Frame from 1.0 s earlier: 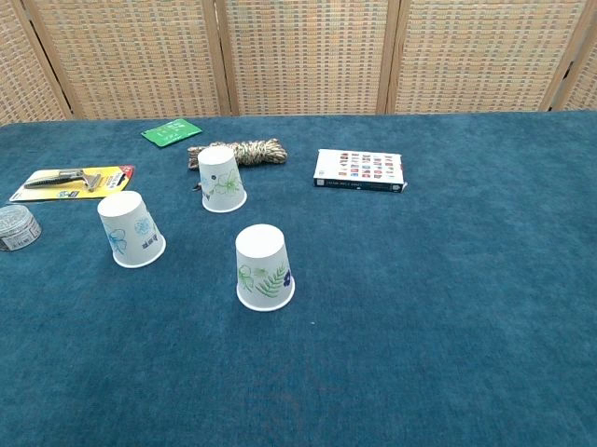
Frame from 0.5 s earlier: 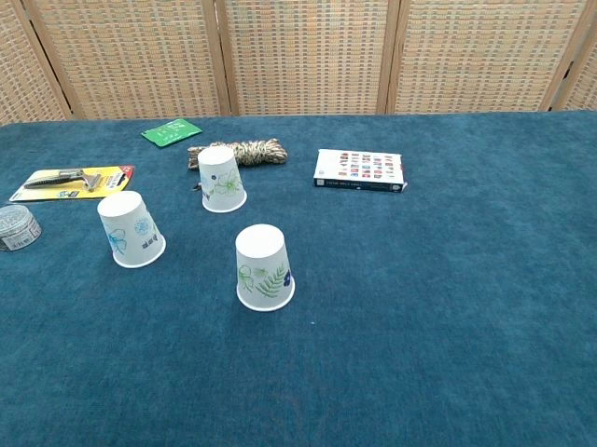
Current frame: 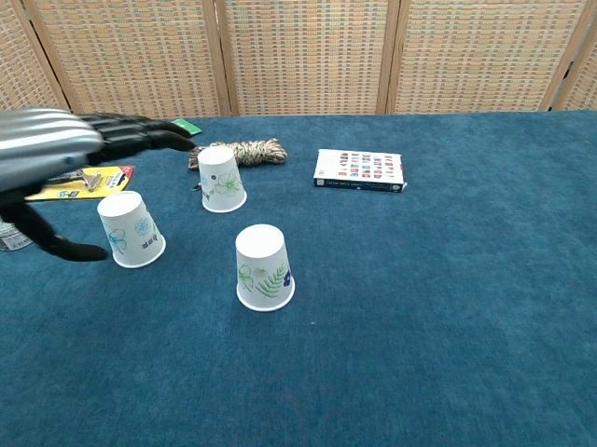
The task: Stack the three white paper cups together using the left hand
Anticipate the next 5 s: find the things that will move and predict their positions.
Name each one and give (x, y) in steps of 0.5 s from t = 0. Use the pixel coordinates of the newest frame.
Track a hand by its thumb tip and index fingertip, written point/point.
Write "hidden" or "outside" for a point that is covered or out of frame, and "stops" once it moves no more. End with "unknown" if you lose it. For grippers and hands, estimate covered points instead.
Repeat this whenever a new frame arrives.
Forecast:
white paper cup with fern print: (264, 268) (264, 268) (261, 266) (240, 221) (174, 168) (118, 165) (117, 193) (128, 217) (130, 224) stops
left robot hand: (104, 254)/(194, 147) (243, 261)/(320, 178) (247, 269)/(293, 218) (228, 229)/(260, 191) (160, 174)/(189, 135) (104, 170)/(132, 132) (92, 184)/(136, 130) (112, 158)/(162, 79) (163, 152)/(204, 78) (193, 178)/(226, 116) (208, 184)/(230, 148)

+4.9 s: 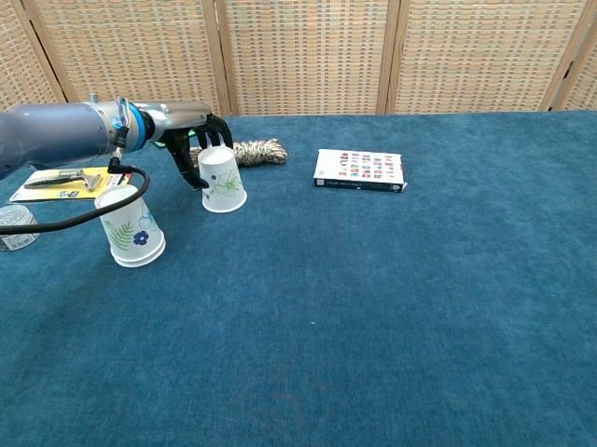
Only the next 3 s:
white paper cup with green flower print: (222, 180) (222, 174) (217, 132) (143, 150) (112, 164) (107, 172) (103, 173)
left robot hand: (207, 185)/(231, 149) (213, 178)/(227, 142) (203, 136)/(220, 95) (125, 154)/(149, 114) (92, 169)/(119, 128) (85, 176)/(114, 137) (80, 178)/(110, 139)

